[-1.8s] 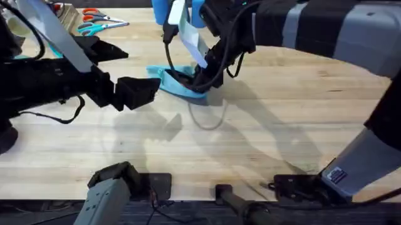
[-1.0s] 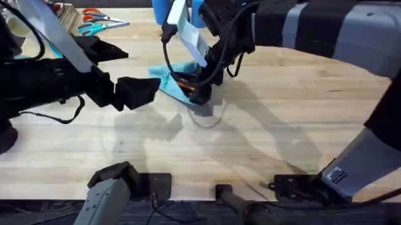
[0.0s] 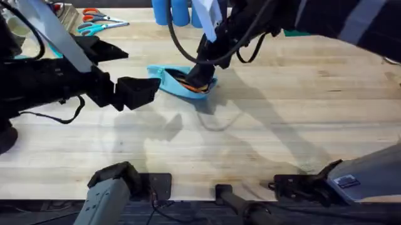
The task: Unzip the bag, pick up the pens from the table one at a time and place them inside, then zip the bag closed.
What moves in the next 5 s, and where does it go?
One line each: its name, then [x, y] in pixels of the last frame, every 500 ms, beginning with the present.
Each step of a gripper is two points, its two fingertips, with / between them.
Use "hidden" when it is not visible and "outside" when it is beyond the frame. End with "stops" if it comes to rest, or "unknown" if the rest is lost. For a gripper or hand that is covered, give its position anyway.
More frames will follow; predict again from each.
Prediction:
robot's left gripper: [129, 56]/[157, 77] [129, 56]/[157, 77] [129, 55]/[157, 77] [122, 55]/[151, 81] [116, 64]/[139, 87] [127, 72]/[141, 95] [121, 74]/[135, 97] stops
robot's right gripper: [186, 77]/[197, 52] [179, 64]/[201, 50] [179, 58]/[205, 53] [179, 59]/[206, 54] [179, 59]/[206, 54] [179, 59]/[206, 54] [179, 58]/[206, 55] [167, 53]/[196, 65] [144, 55]/[182, 66] [141, 46]/[178, 69] [134, 62]/[168, 82]

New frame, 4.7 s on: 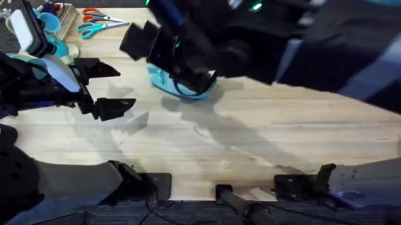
robot's right gripper: [140, 57]/[175, 78] [126, 65]/[161, 84] [134, 60]/[166, 77] [139, 63]/[169, 77] [141, 65]/[170, 76] [153, 68]/[165, 72] [158, 71]/[164, 73] [162, 73]/[162, 73] [156, 62]/[156, 62] [155, 61]/[155, 61] [157, 59]/[157, 59]

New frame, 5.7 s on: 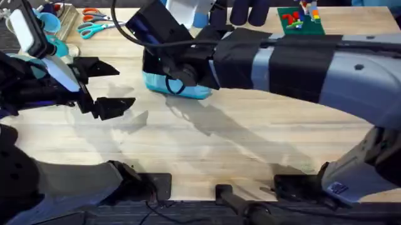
robot's left gripper: [120, 73]/[134, 96] [116, 56]/[133, 79] [137, 55]/[150, 77] [151, 53]/[161, 75] [157, 64]/[157, 65] stops
robot's right gripper: [157, 59]/[157, 59] [157, 59]/[157, 59] [157, 59]/[157, 59] [157, 59]/[157, 59] [158, 58]/[158, 58] [161, 57]/[161, 57] [172, 58]/[172, 59] [182, 61]/[182, 61] [197, 63]/[197, 63] [208, 58]/[208, 58] [204, 45]/[204, 45]

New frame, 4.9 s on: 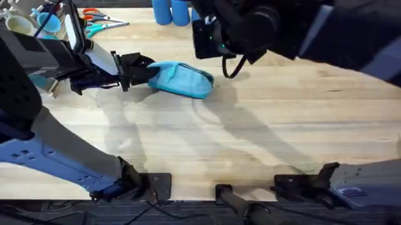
robot's right gripper: [209, 42]/[209, 42] [163, 71]/[194, 62] [159, 73]/[197, 60] [158, 72]/[195, 60] [156, 69]/[195, 62] [156, 64]/[196, 66] [154, 68]/[192, 71] [150, 67]/[185, 74] [156, 68]/[187, 77] [158, 66]/[187, 76] [169, 69]/[183, 74]

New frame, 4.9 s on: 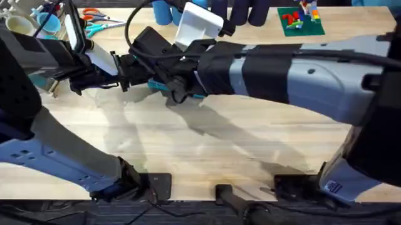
robot's right gripper: [165, 68]/[183, 75] [177, 71]/[177, 71] [177, 70]/[177, 70] [181, 70]/[181, 70] [193, 70]/[194, 70] [209, 71]/[209, 71] [225, 69]/[225, 69] [240, 62]/[240, 62] [242, 56]/[242, 56] [231, 36]/[266, 44] [232, 28]/[268, 38]

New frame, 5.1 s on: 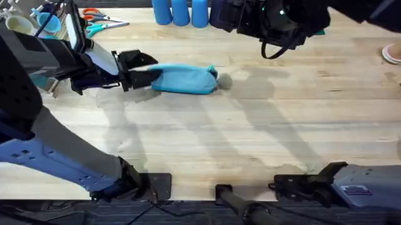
robot's left gripper: [158, 63]/[160, 69] [152, 55]/[162, 76] [152, 57]/[161, 77] [163, 40]/[168, 63] [181, 48]/[182, 72] [190, 56]/[188, 80] [188, 58]/[187, 82] [186, 68]/[186, 76] [185, 72]/[185, 72] stops
robot's right gripper: [232, 28]/[268, 38] [232, 28]/[268, 38] [232, 28]/[268, 38] [232, 27]/[268, 37] [232, 27]/[268, 37] [232, 27]/[268, 37] [232, 27]/[268, 37] [232, 27]/[268, 37] [227, 29]/[262, 40] [215, 33]/[242, 59] [213, 38]/[238, 63]

